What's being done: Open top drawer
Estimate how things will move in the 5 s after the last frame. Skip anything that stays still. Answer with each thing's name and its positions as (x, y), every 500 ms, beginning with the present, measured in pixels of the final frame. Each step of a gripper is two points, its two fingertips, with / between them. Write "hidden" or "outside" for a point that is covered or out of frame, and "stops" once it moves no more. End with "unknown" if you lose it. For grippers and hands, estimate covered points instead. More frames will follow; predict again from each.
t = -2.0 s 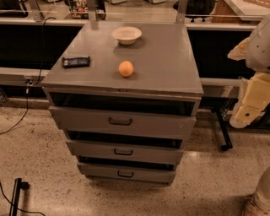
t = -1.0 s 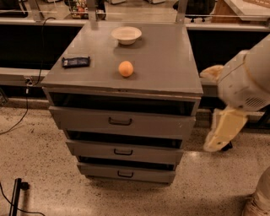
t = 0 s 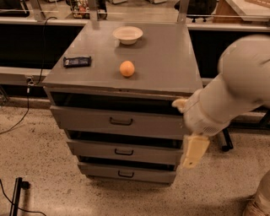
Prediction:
grey top drawer: (122, 118) (122, 118) (122, 118) (122, 118) (122, 118) (122, 118) (122, 118) (122, 118) (122, 118) (121, 122) (121, 125)
robot gripper with yellow fingers: (173, 104)/(186, 166) (162, 115)/(170, 172) (157, 116)/(166, 167) (156, 114)/(165, 166) (156, 108)/(165, 158) (155, 103)/(164, 151) (155, 105)/(162, 151) (156, 109)/(162, 149) (157, 112)/(160, 142) (156, 119)/(160, 148) (154, 126)/(160, 155)

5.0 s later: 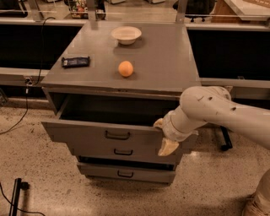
grey top drawer: (121, 125) (119, 132) (118, 137) (117, 140) (118, 137) stops
robot gripper with yellow fingers: (154, 126)/(160, 155) (150, 137)/(155, 161) (147, 144)/(154, 167) (145, 141)/(156, 172) (141, 126)/(163, 179) (139, 120)/(159, 164) (144, 119)/(153, 142) (150, 125)/(152, 132) (150, 130)/(151, 132) (145, 134)/(147, 136) (143, 139)/(145, 141)

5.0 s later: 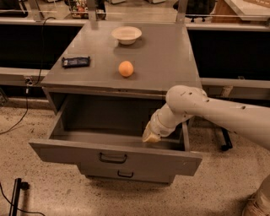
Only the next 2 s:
grey top drawer: (118, 137) (118, 138) (116, 144) stops
robot gripper with yellow fingers: (143, 139)/(145, 141) (139, 148)/(141, 151) (134, 157)/(136, 160) (129, 158)/(131, 160) (126, 154)/(128, 157)

